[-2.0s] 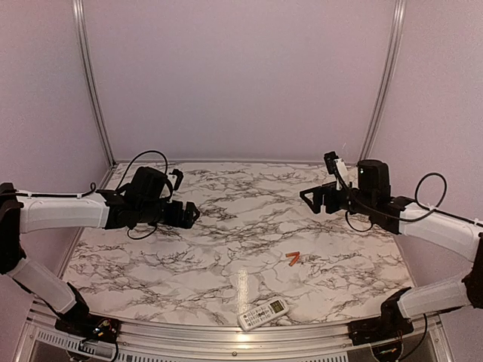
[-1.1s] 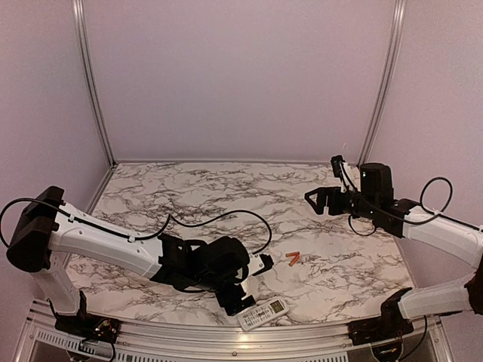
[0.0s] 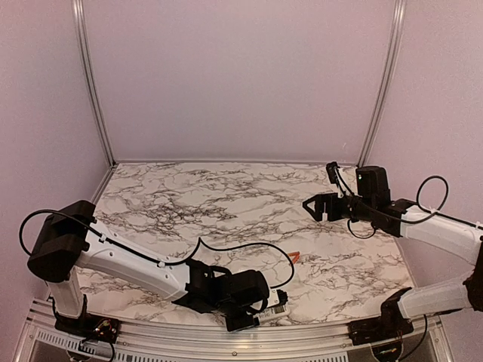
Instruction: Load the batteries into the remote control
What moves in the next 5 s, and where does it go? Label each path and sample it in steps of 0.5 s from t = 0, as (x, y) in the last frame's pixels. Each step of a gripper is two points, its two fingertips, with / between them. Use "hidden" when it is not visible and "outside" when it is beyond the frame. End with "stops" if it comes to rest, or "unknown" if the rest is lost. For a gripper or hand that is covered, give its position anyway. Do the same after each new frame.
white remote control: (263, 315) (252, 291) (247, 264) (241, 262) (233, 269) (227, 279) (226, 281) (228, 274) (235, 253) (233, 262) (230, 263)
white battery cover: hidden hidden hidden hidden hidden hidden hidden hidden (225, 254) (223, 266) (221, 267)
robot's left gripper: (252, 306)/(256, 324) (239, 295)/(246, 311) (234, 265)/(240, 276) (221, 261)/(226, 265) (215, 275)/(217, 277) (217, 287)/(216, 289) (215, 288)/(213, 291) (201, 236)/(201, 252) (186, 224)/(189, 249) (204, 252)/(201, 271) (215, 263)/(213, 273)
robot's right gripper: (303, 205)/(325, 201) (298, 209)/(317, 204) (286, 215)/(298, 204) (262, 251)/(263, 221) (252, 277)/(252, 241) (242, 288)/(239, 261) (240, 287)/(238, 277) (244, 272)/(244, 265) (250, 259)/(249, 253) (247, 273)/(246, 269) (244, 273)/(243, 269)

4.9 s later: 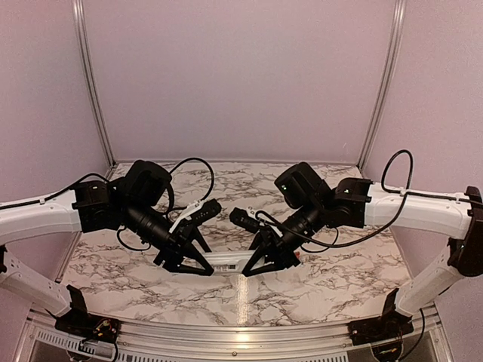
white remote control: (230, 262) (228, 264) (227, 231) (209, 191) (208, 182) (214, 184) (218, 187) (219, 186) (222, 191) (237, 216) (244, 237)
white battery cover: (221, 266) (220, 267) (220, 237) (202, 196) (203, 188) (209, 189) (214, 191) (215, 191) (218, 196) (234, 224) (242, 244)
robot's left gripper: (214, 262)/(212, 274) (216, 265)/(215, 271) (210, 237)/(209, 241) (195, 199)/(193, 202) (196, 192)/(194, 193) (206, 199)/(204, 199) (210, 201)/(209, 201) (212, 201)/(210, 201) (210, 201)/(210, 203) (191, 186)/(206, 202) (207, 212)/(217, 239)
robot's right gripper: (244, 273)/(243, 268) (246, 274)/(244, 268) (265, 203)/(260, 183) (257, 175)/(254, 167) (238, 174)/(236, 171) (227, 169)/(226, 170) (222, 168)/(221, 169) (219, 167)/(218, 169) (222, 168)/(221, 169) (235, 197)/(235, 198) (238, 220)/(238, 222)

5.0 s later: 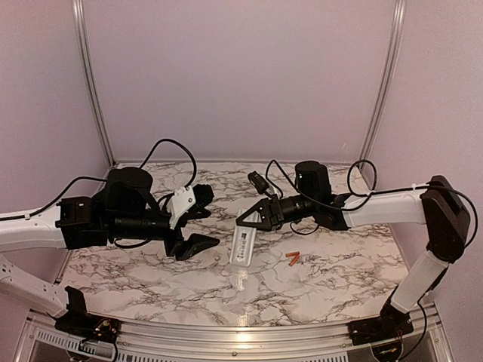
white remote control: (244, 238) (244, 249) (244, 254) (243, 255) (243, 256) (244, 256) (243, 255) (243, 253) (243, 253) (245, 254) (247, 250)
white battery cover: (242, 246) (241, 256) hidden hidden hidden hidden hidden hidden hidden hidden (244, 252)
robot's left gripper: (209, 215)/(218, 243) (230, 238)/(231, 259) (236, 249)/(236, 268) (240, 254)/(239, 273) (242, 254)/(241, 272) (243, 253)/(242, 270) (240, 248)/(240, 264) (236, 248)/(237, 264) (235, 244)/(236, 267) (235, 245)/(236, 270) (234, 231)/(248, 258)
robot's right gripper: (238, 222)/(238, 223) (237, 234)/(238, 235) (238, 237)/(238, 239) (237, 237)/(238, 239) (237, 237)/(237, 240) (237, 237)/(238, 240) (237, 235)/(237, 238) (237, 235)/(237, 238) (237, 235)/(237, 238) (241, 238)/(241, 241) (243, 233)/(243, 237)

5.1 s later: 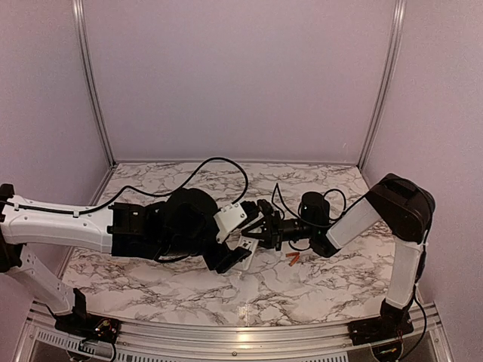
white remote control: (247, 249) (247, 248) (246, 247) (248, 246) (260, 240) (288, 230) (297, 229) (301, 230) (303, 233) (301, 235) (300, 237)
white battery cover: (244, 252) hidden hidden (241, 248) (232, 244) (216, 256) (211, 260) stops
robot's left gripper: (234, 228)/(249, 253) (237, 234)/(251, 248) (233, 244)/(245, 256) (235, 245)/(241, 252) (222, 242)/(228, 247) (207, 254)/(213, 258) (204, 256)/(214, 263) (209, 246)/(223, 256) (237, 225)/(248, 233) (270, 227)/(282, 236) (275, 234)/(286, 243)
robot's right gripper: (243, 233)/(244, 236) (244, 230)/(244, 234) (244, 231)/(244, 234) (244, 229)/(245, 233) (262, 219)/(262, 223) (292, 209)/(293, 212) (300, 211)/(300, 213) (304, 209)/(304, 211) (306, 214)/(306, 216) (301, 215)/(301, 217) (299, 216)/(299, 218)

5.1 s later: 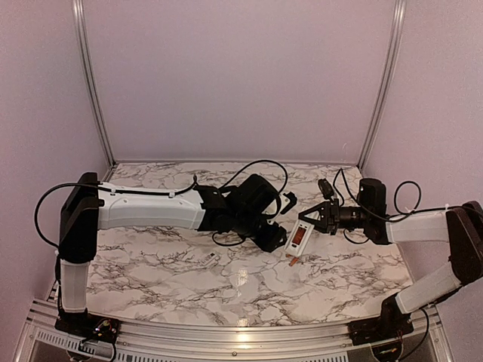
white remote control: (300, 237) (300, 238) (299, 239) (300, 240) (307, 234) (325, 226) stops
robot's left gripper: (275, 234)/(286, 244) (275, 238)/(286, 248) (274, 239)/(286, 249) (274, 240)/(287, 251) (276, 243)/(289, 253) (289, 246)/(293, 255) (284, 246)/(288, 254) (283, 247)/(286, 256) (287, 247)/(289, 256) (290, 250)/(292, 256) (274, 248)/(275, 250)
robot's right gripper: (299, 216)/(299, 218) (298, 216)/(298, 219) (298, 218)/(298, 220) (298, 219)/(298, 221) (308, 210)/(308, 213) (328, 208)/(328, 210) stops

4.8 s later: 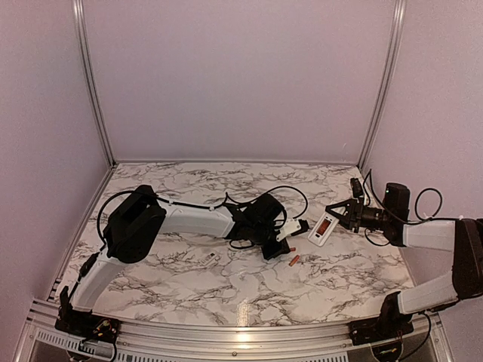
orange battery: (289, 250) hidden hidden hidden hidden hidden hidden hidden (195, 248) stops
robot's left gripper: (285, 249)/(286, 251) (242, 240)/(244, 243) (200, 221)/(204, 221) (185, 245)/(188, 244) (188, 253)/(191, 252) (191, 254)/(197, 250) (197, 241)/(206, 238) (192, 196)/(220, 206) (190, 206)/(201, 231) (195, 228)/(196, 252) (196, 232)/(196, 253)

